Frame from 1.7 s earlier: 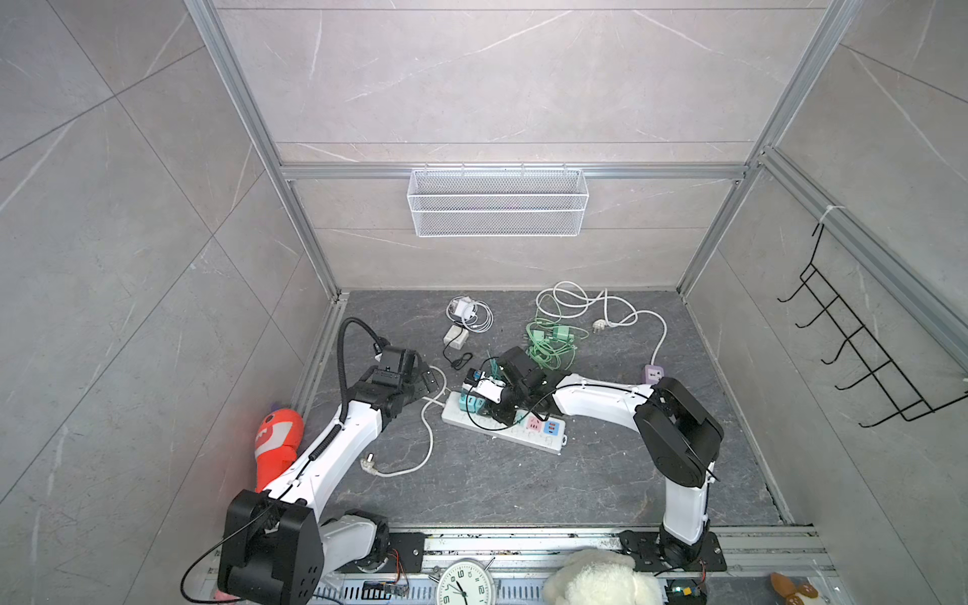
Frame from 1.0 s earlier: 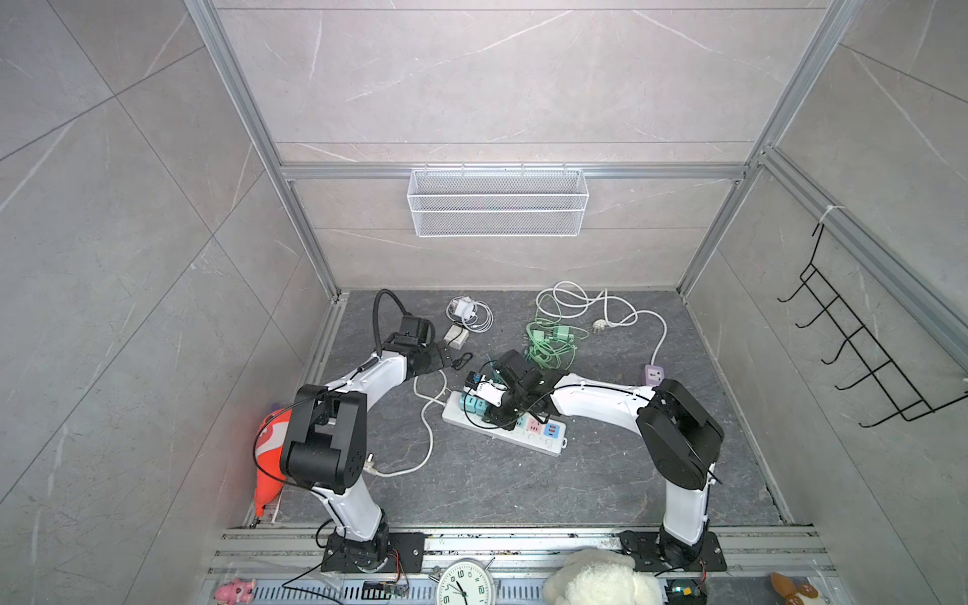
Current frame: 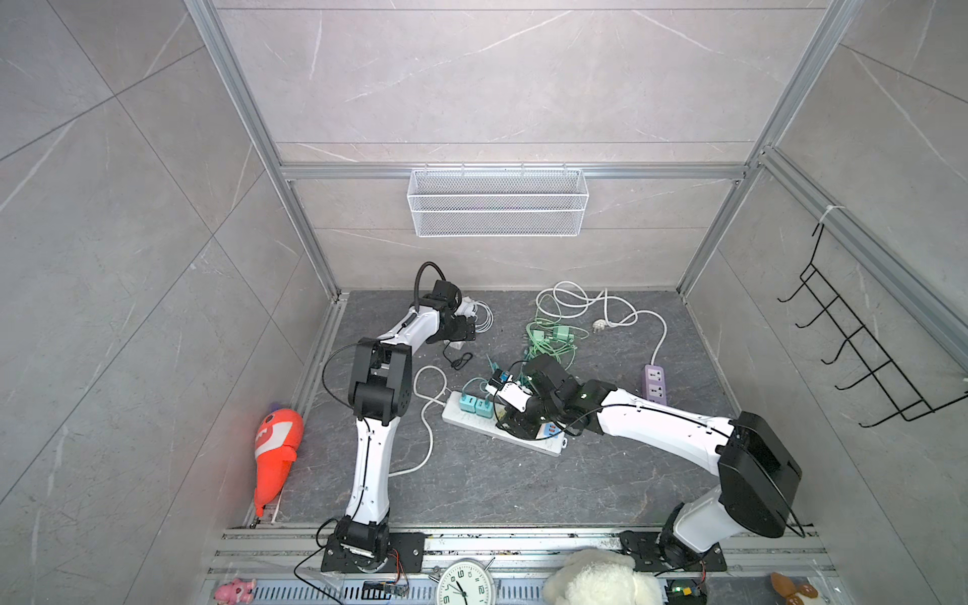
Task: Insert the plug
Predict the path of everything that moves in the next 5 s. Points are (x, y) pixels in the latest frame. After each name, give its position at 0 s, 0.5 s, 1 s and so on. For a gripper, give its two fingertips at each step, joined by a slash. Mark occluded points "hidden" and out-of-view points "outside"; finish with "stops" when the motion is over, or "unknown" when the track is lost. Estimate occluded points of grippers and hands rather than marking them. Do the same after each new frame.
white charger with black cable: hidden hidden (475, 341) (488, 319) (490, 315) (482, 319) (476, 328) hidden hidden (475, 348) (475, 348)
robot's left gripper: (443, 338)/(474, 335) (451, 342)/(469, 342) (476, 343)/(490, 340) (492, 320)/(503, 319) (489, 320)/(500, 314) (482, 330)/(492, 320) (477, 350)/(486, 337) (470, 359)/(478, 344) (470, 360)/(483, 337) (438, 367)/(464, 350) (457, 322)/(481, 340)
robot's right gripper: (497, 427)/(505, 411) (510, 428)/(519, 413) (516, 422)/(525, 408) (537, 394)/(553, 384) (534, 370)/(551, 365) (515, 354)/(530, 351) (525, 352)/(540, 350) (537, 369)/(552, 367) stops

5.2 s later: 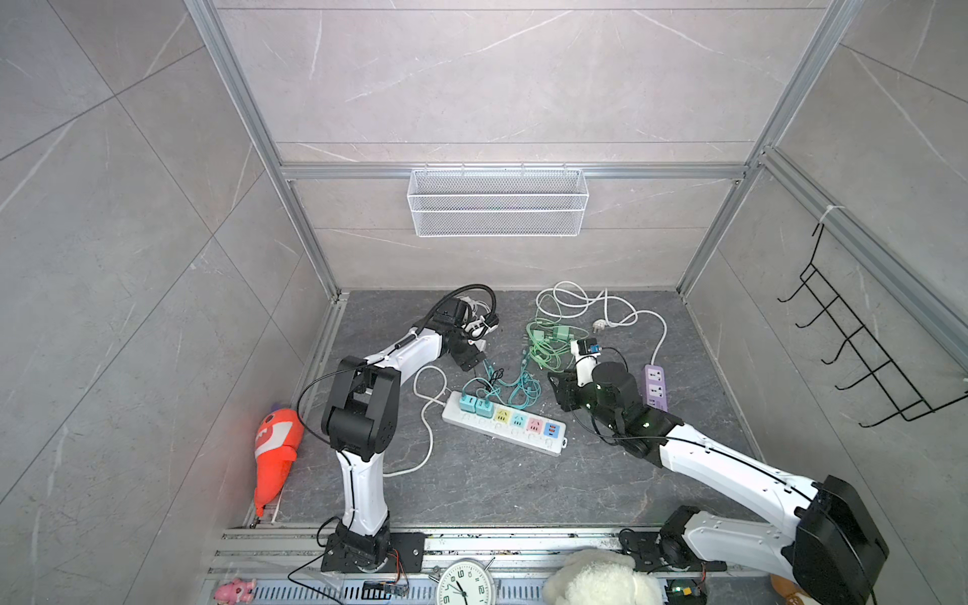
white charger with black cable: (475, 348) (475, 348) (475, 348) (475, 348) (476, 348) (480, 349) (486, 347) (500, 337) (517, 325) (524, 329) (527, 304)
robot's left gripper: (464, 334)/(480, 359) (473, 330)/(481, 357) (477, 333)/(481, 361) (472, 337)/(475, 363) (470, 337)/(473, 362) (471, 343)/(473, 360) (476, 343)/(482, 358) (489, 332)/(499, 345) (519, 333)/(529, 349) (517, 335)/(527, 352) (516, 303)/(533, 306)
robot's right gripper: (548, 375)/(563, 372) (556, 378)/(571, 375) (554, 380)/(570, 376) (554, 382)/(569, 377) (554, 382)/(569, 377) (554, 382)/(569, 377) (557, 385)/(572, 381) (567, 359)/(583, 360) (550, 352)/(564, 353) (555, 350)/(570, 351) (546, 370)/(559, 369)

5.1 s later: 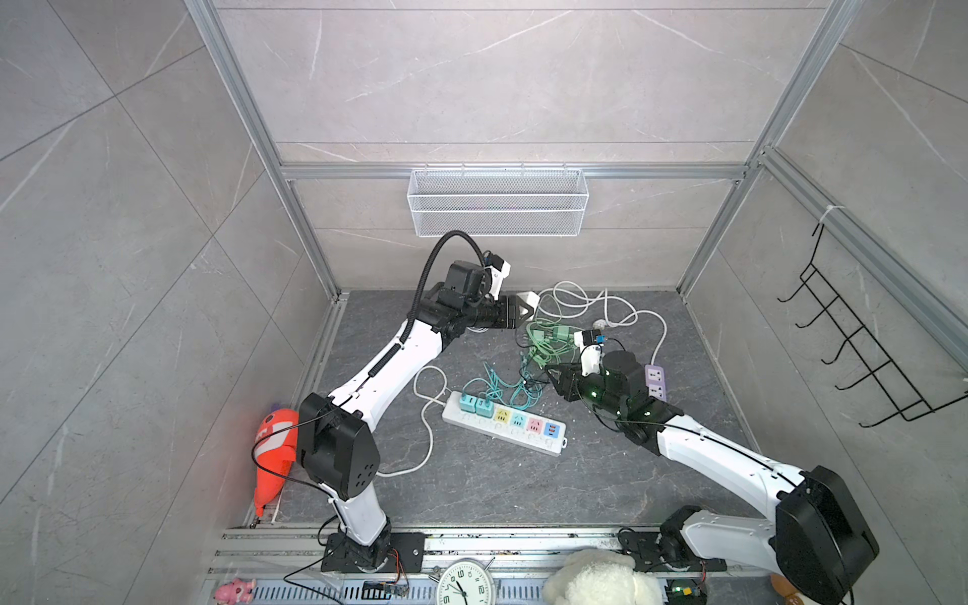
white charger with black cable: (526, 302) (519, 311) (515, 318) (517, 319) (521, 319) (521, 318) (525, 319) (542, 333) (535, 365) (529, 397) (521, 420)
robot's left gripper: (516, 313)/(533, 312) (511, 341)/(526, 331) (509, 340)/(522, 327) (513, 338)/(524, 324) (521, 340)/(531, 325) (521, 337)/(531, 322) (519, 339)/(532, 323) (472, 325)/(501, 308) (426, 361)/(464, 352) (414, 380)/(453, 373) (404, 389)/(442, 377)
robot's right gripper: (545, 368)/(558, 366) (522, 360)/(536, 354) (519, 349)/(534, 345) (511, 340)/(528, 337) (511, 333)/(526, 331) (514, 328)/(526, 326) (514, 331)/(525, 329) (545, 338)/(557, 333) (552, 388)/(562, 383) (530, 428)/(540, 421) (513, 420)/(526, 417)

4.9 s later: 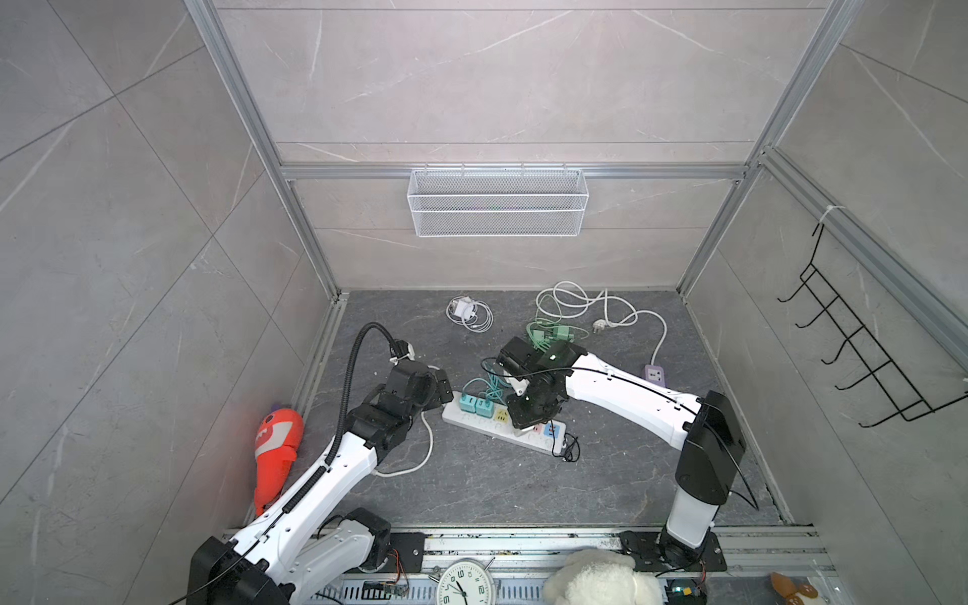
white charger with black cable: (523, 422) (512, 415) (503, 414) stops
robot's left gripper: (405, 387)/(444, 377) (399, 398)/(437, 382) (384, 401)/(423, 382) (379, 403)/(418, 383) (377, 403)/(416, 383) (377, 403)/(416, 383) (376, 404)/(415, 384) (376, 404)/(415, 384) (375, 404)/(414, 383) (373, 406)/(411, 385) (374, 414)/(411, 395)
robot's right gripper: (517, 425)/(529, 421) (506, 414)/(519, 415) (500, 415)/(513, 417) (493, 417)/(506, 420) (498, 416)/(510, 420) (493, 412)/(505, 416) (493, 413)/(506, 416) (499, 410)/(512, 414) (496, 410)/(509, 414) stops

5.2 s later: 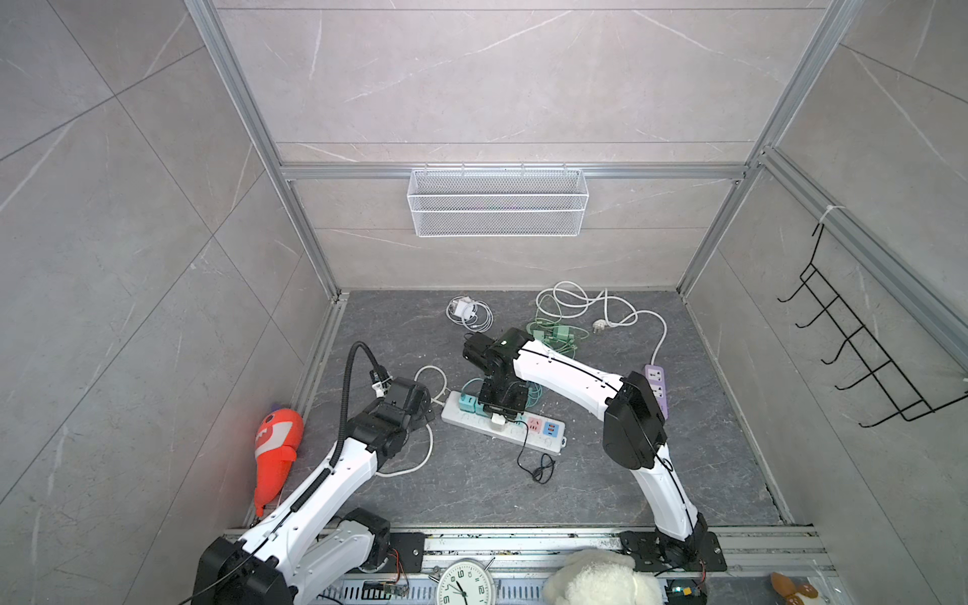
robot's left gripper: (384, 420)/(420, 403) (383, 417)/(420, 399) (380, 422)/(417, 403) (378, 420)/(416, 402) (377, 411)/(415, 392) (390, 376)/(426, 360) (430, 324)/(461, 314) (437, 320)/(464, 305) (443, 322)/(464, 302) (447, 317)/(463, 297) (455, 312)/(464, 300)
robot's right gripper: (494, 417)/(507, 420) (493, 417)/(506, 420) (493, 417)/(506, 420) (493, 414)/(506, 415) (490, 404)/(508, 407) (504, 384)/(524, 386) (540, 364)/(558, 366) (542, 365)/(559, 365) stops

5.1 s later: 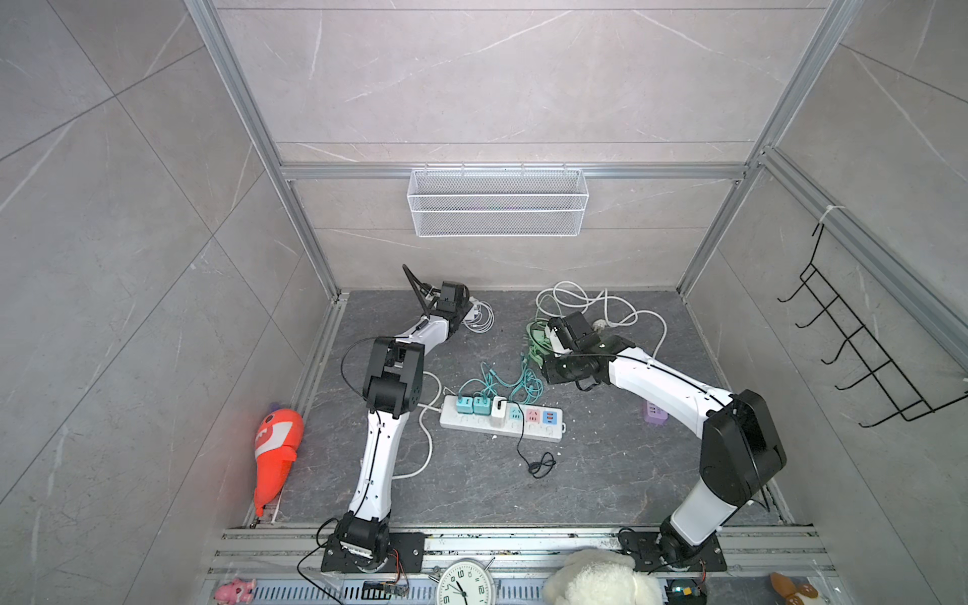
white charger with white cable: (469, 310) (472, 324) (472, 336) (473, 336) (473, 337) hidden hidden hidden hidden hidden (482, 342)
robot's left gripper: (456, 312)/(465, 300) (458, 324)/(465, 315) (452, 349)/(464, 334) (458, 340)/(477, 329) (452, 338)/(476, 348) (462, 338)/(477, 355) (462, 341)/(474, 359) (459, 334)/(470, 353) (463, 333)/(473, 351) (467, 336)/(476, 350) (468, 341)/(478, 353)

